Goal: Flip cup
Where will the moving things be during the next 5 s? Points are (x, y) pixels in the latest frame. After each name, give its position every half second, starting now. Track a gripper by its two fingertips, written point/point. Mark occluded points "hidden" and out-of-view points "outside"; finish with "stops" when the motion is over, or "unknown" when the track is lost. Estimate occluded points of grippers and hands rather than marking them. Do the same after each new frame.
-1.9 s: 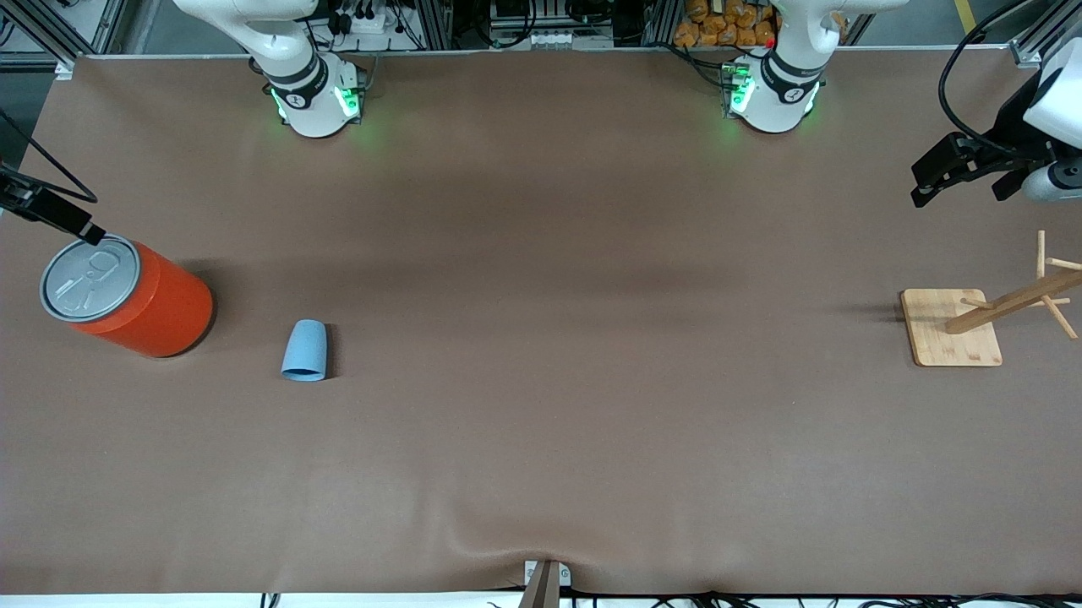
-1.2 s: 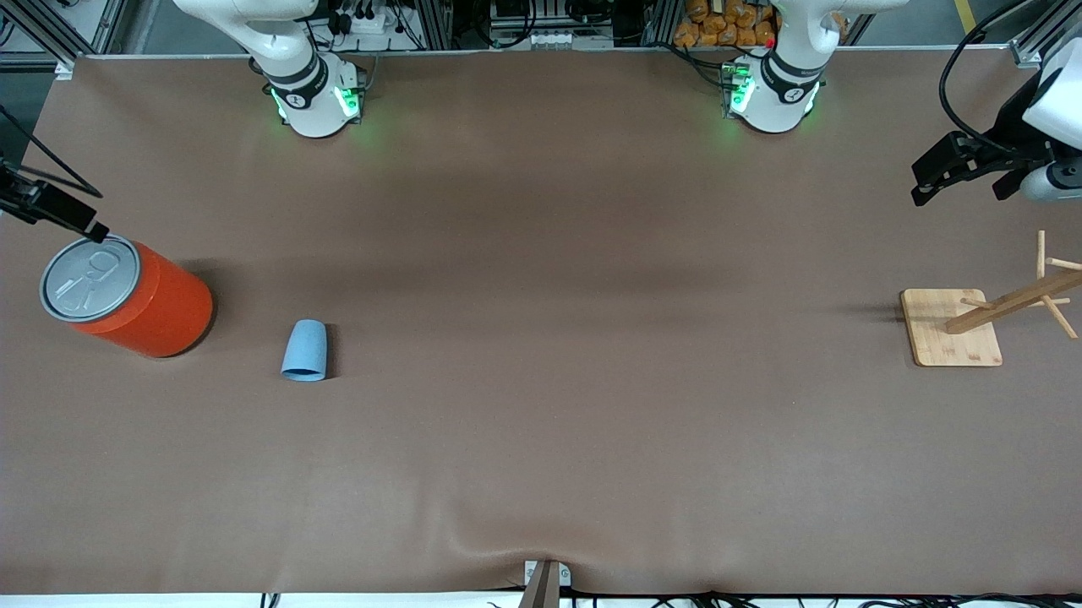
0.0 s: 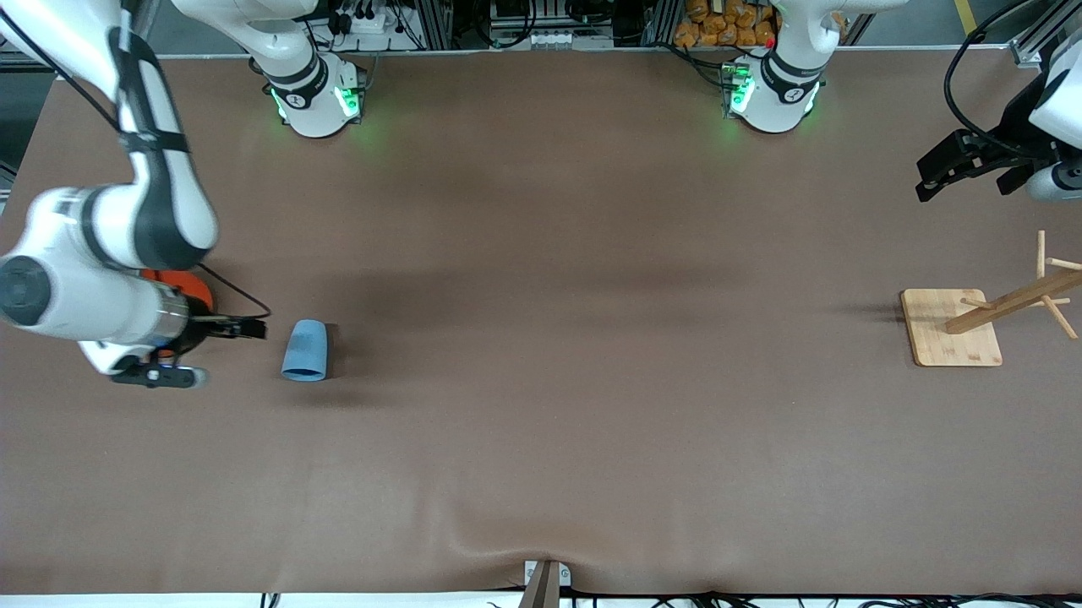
light blue cup: (304, 351) (304, 351) (306, 351) (346, 353) (423, 342) (500, 332) (551, 324) (558, 320) stops
robot's left gripper: (922, 196)/(996, 189) (921, 196)/(995, 189) (904, 191)/(976, 187) (878, 185)/(951, 185) (879, 184)/(952, 184) (884, 184)/(956, 183) (884, 180)/(957, 180) (883, 180)/(956, 180) (876, 186)/(947, 185) (829, 212)/(892, 215) (760, 230)/(811, 234)
robot's right gripper: (211, 329)/(260, 332) (265, 347)/(309, 348) (286, 352)/(322, 352) (324, 360)/(362, 350) (425, 374)/(459, 347) (512, 355)/(523, 318) (557, 337)/(559, 303) (565, 335)/(565, 301) stops

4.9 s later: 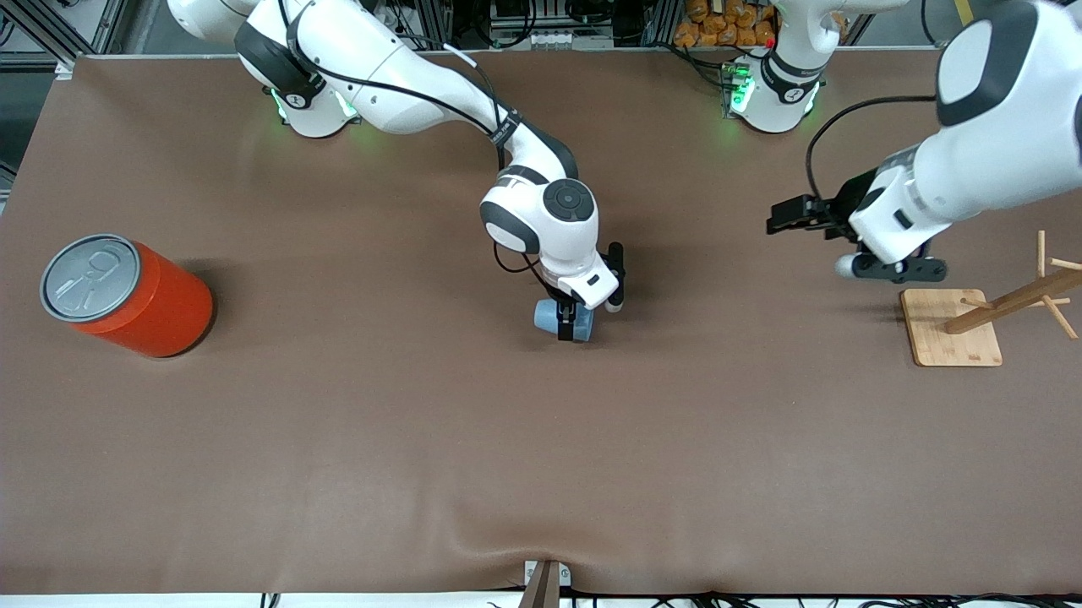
light blue cup: (563, 319) (564, 318) (564, 317) (565, 316) (565, 316) (565, 316) (565, 316) (566, 319) (587, 330) (670, 340) (834, 336)
robot's left gripper: (769, 228)/(822, 232) (735, 244)/(780, 246) (697, 254)/(733, 253) (663, 275)/(687, 274) (625, 291)/(643, 291) (601, 302)/(618, 305) (582, 311)/(596, 313) (562, 312)/(571, 314) (572, 331)/(574, 332) (640, 335)/(642, 335) (819, 335)/(822, 335)
robot's right gripper: (565, 336)/(566, 296) (569, 308)/(570, 265) (494, 320)/(512, 272) (305, 393)/(349, 349) (163, 365)/(231, 338) (106, 272)/(168, 297) (40, 217)/(96, 241) (24, 224)/(88, 239) (20, 199)/(79, 211) (8, 202)/(78, 210) (6, 198)/(79, 202)

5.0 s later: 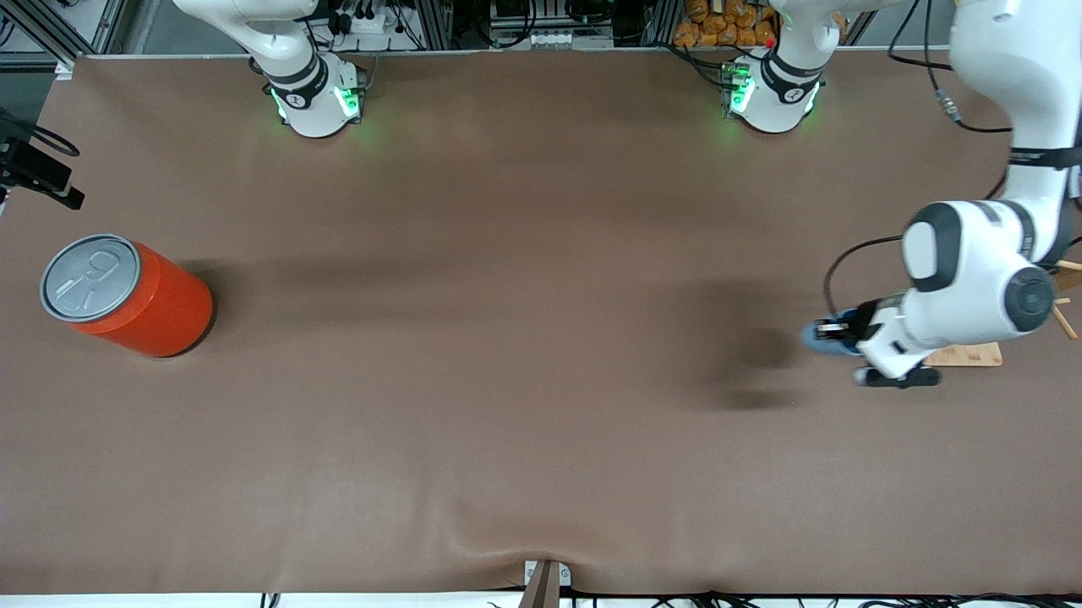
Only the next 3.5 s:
robot's left gripper: (818, 336)/(821, 336) (830, 334)/(832, 334) (812, 334)/(814, 334) (806, 336)/(816, 335) (811, 340)/(857, 337) (870, 321)/(930, 317) (906, 291)/(976, 290) (912, 234)/(984, 234)

